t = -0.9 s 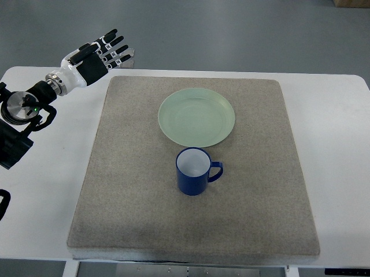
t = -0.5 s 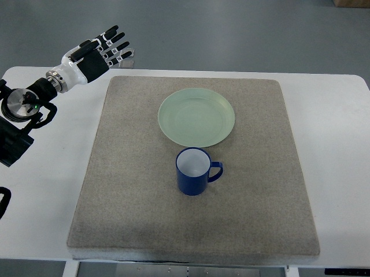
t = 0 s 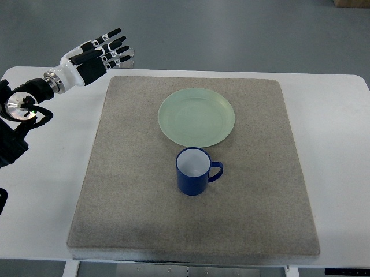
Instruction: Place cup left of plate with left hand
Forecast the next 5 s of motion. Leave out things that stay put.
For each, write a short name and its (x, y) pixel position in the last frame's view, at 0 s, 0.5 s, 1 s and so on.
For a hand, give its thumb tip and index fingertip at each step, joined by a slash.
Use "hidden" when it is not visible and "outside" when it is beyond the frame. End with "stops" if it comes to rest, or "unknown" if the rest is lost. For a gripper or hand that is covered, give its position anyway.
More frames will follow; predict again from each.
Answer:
blue mug with white interior: (196, 171) (196, 171) (196, 171) (196, 171) (197, 172) (198, 173) (198, 174) (197, 175) (185, 153) (150, 109) (117, 85)
black and white five-fingered robot hand: (102, 52)/(120, 30) (100, 69)/(102, 39) (126, 123)/(135, 83) (152, 178)/(168, 127) (167, 187)/(184, 136) (183, 195)/(201, 145) (194, 194)/(209, 143) (197, 190)/(211, 151) (186, 164)/(199, 131) (155, 117)/(161, 86) (126, 88)/(124, 61)

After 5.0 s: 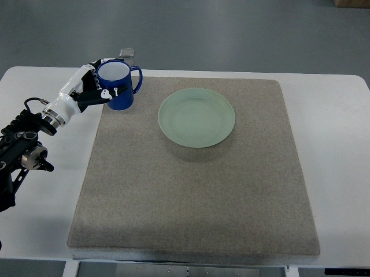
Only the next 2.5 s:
blue mug with white interior: (117, 84) (115, 94) (114, 101) (114, 104) stops
black and white five-fingered robot hand: (127, 88)/(124, 60) (124, 97)/(121, 71) (121, 102)/(116, 75) (118, 100)/(107, 69) (111, 90)/(98, 58) (96, 55)/(93, 32)

